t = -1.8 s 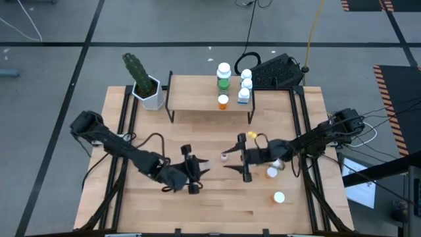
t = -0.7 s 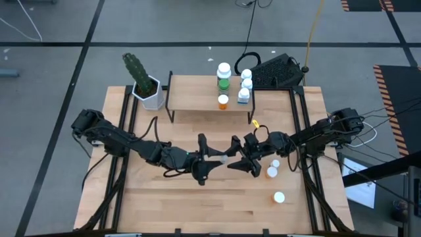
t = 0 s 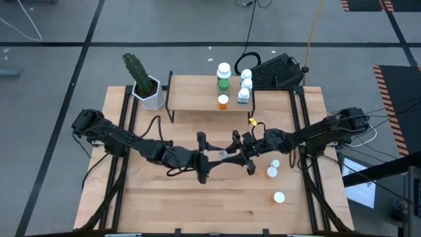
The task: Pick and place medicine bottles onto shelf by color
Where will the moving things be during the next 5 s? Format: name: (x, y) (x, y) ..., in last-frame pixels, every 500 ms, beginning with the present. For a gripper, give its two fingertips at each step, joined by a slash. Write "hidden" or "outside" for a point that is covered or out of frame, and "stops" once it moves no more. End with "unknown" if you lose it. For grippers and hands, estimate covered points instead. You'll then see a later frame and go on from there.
translucent bottle cap: (224, 154) (232, 147) (225, 154) hidden hidden hidden hidden hidden hidden (226, 155) (225, 155)
robot's left gripper: (224, 149)/(224, 161) (215, 143)/(219, 157) (222, 153)/(224, 164) (210, 155)/(212, 164) (193, 155)/(195, 161) (194, 154)/(197, 160) (195, 154)/(197, 160) (195, 155)/(197, 160) (195, 154)/(197, 160) (194, 156)/(197, 162) (203, 155)/(205, 160)
robot's right gripper: (222, 159)/(220, 154) (229, 150)/(229, 144) (227, 155)/(226, 149) (231, 154)/(228, 149) (228, 154)/(224, 150) (229, 154)/(226, 150) (229, 155)/(226, 151) (231, 155)/(225, 149) (234, 153)/(227, 145) (227, 155)/(227, 153) (225, 160)/(225, 160)

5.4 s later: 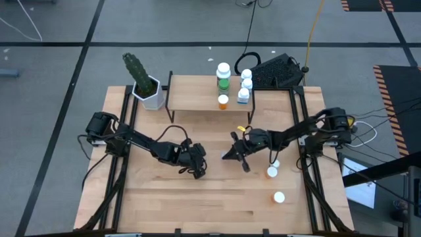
small pink bottle: (224, 157) (224, 157) (224, 158) (220, 160) (222, 161) (223, 159) (224, 159) (224, 159) (223, 158) (222, 154) (219, 142)
translucent bottle cap: (224, 155) (224, 155) (224, 156) (220, 159) (222, 159) (223, 157) (224, 157) (224, 157) (224, 157) (223, 153) (219, 141)
robot's left gripper: (203, 154)/(205, 160) (203, 154)/(205, 160) (203, 154)/(205, 160) (203, 154)/(205, 160) (203, 154)/(205, 160) (216, 151)/(219, 163) (221, 148)/(225, 162) (224, 153)/(225, 167) (225, 153)/(226, 163) (225, 154)/(226, 160) (222, 140)/(223, 146)
robot's right gripper: (222, 158)/(222, 158) (222, 156)/(222, 156) (222, 155)/(222, 155) (221, 160)/(221, 160) (221, 159)/(221, 159) (221, 160)/(219, 154) (228, 162)/(225, 154) (234, 163)/(231, 154) stops

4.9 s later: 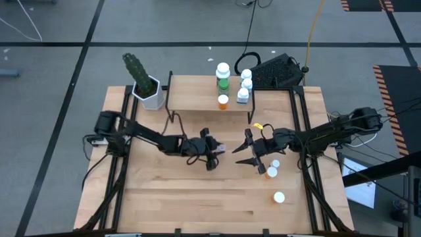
small pink bottle: (220, 149) (211, 116) (210, 95) (208, 78) stops
translucent bottle cap: (221, 147) (212, 115) (211, 93) (209, 76) stops
small white medicine bottle: (274, 165) (274, 165) (274, 165) (274, 165) (274, 165) (274, 165) (274, 165) (275, 164) (279, 162) (286, 161) (286, 159)
robot's left gripper: (224, 145)/(225, 151) (214, 112)/(216, 118) (207, 82)/(210, 87) (208, 75)/(212, 80) (205, 72)/(211, 80) (213, 84)/(219, 99) (247, 137)/(247, 154) (269, 161)/(269, 178) (273, 163)/(275, 179) (270, 165)/(273, 179) (271, 166)/(273, 175)
robot's right gripper: (235, 162)/(232, 153) (240, 165)/(237, 156) (239, 163)/(236, 154) (238, 162)/(235, 152) (236, 158)/(234, 148) (251, 161)/(249, 151) (277, 161)/(276, 149) (269, 147)/(272, 136) (257, 143)/(261, 131) (254, 142)/(257, 130) (253, 142)/(256, 129)

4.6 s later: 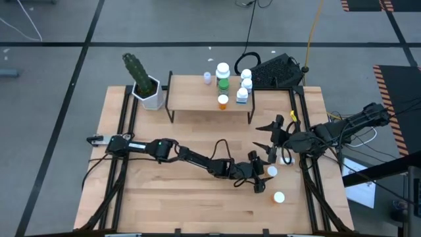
orange pill bottle with white cap: (271, 172) (270, 168) (259, 153) (234, 123) (209, 93) (207, 86) stops
small white medicine bottle: (286, 161) (286, 158) (286, 156) (287, 154) (287, 151) (286, 152) (287, 155) hidden hidden hidden hidden
robot's left gripper: (271, 164)/(273, 177) (271, 166)/(273, 174) (263, 148)/(267, 157) (232, 122)/(239, 129) (207, 90)/(213, 95) (204, 83)/(210, 87) (202, 82)/(213, 88) (205, 97)/(215, 108) (209, 126)/(217, 141) stops
robot's right gripper: (253, 142)/(256, 129) (253, 142)/(256, 129) (260, 142)/(262, 129) (266, 144)/(267, 131) (264, 142)/(266, 129) (264, 142)/(266, 129) (262, 144)/(264, 131) (275, 157)/(277, 146) (284, 164)/(284, 153) (281, 157)/(284, 147) (284, 160)/(288, 151)

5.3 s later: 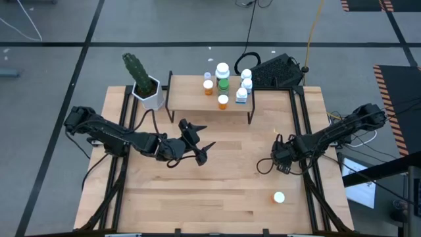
small white medicine bottle: hidden (237, 155) (235, 154) (232, 153) (231, 147) (230, 146) (229, 143) (225, 130) (213, 105) (207, 100) (207, 99)
robot's left gripper: (207, 126)/(215, 141) (222, 136)/(228, 152) (227, 140)/(230, 157) (227, 141)/(230, 158) (229, 139)/(233, 155) (231, 140)/(233, 150) (231, 141)/(233, 149) (225, 127)/(229, 134) (214, 102)/(219, 107) (206, 97)/(210, 102) (207, 96)/(212, 101)
robot's right gripper: (283, 160)/(286, 154) (242, 162)/(241, 154) (229, 155)/(230, 147) (231, 156)/(231, 148) (229, 150)/(230, 142) (229, 150)/(230, 142) (229, 149)/(230, 141) (237, 138)/(241, 126) (249, 136)/(254, 124) stops

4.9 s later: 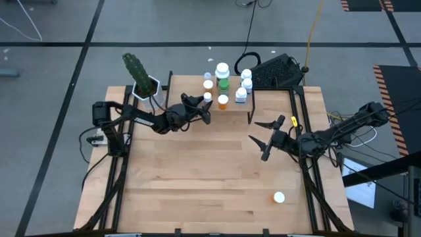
orange pill bottle with white cap: (278, 197) (278, 197) (278, 197) (278, 197) (278, 197) (268, 195) (257, 190) (251, 188) (249, 186) (240, 180) (237, 175)
robot's left gripper: (207, 97)/(212, 101) (206, 95)/(213, 102) (203, 109)/(211, 123) (217, 152)/(218, 170) (245, 172)/(246, 190) (259, 183)/(260, 201) (258, 184)/(259, 202) (254, 179)/(257, 196) (253, 180)/(256, 190) (244, 163)/(247, 172) (227, 152)/(232, 159)
robot's right gripper: (249, 135)/(255, 123) (249, 136)/(254, 124) (258, 173)/(255, 161) (285, 194)/(279, 183) (289, 199)/(281, 189) (280, 200)/(273, 192) (261, 195)/(256, 186) (254, 193)/(250, 183) (255, 192)/(251, 181) (252, 179)/(251, 167) (248, 177)/(248, 166)

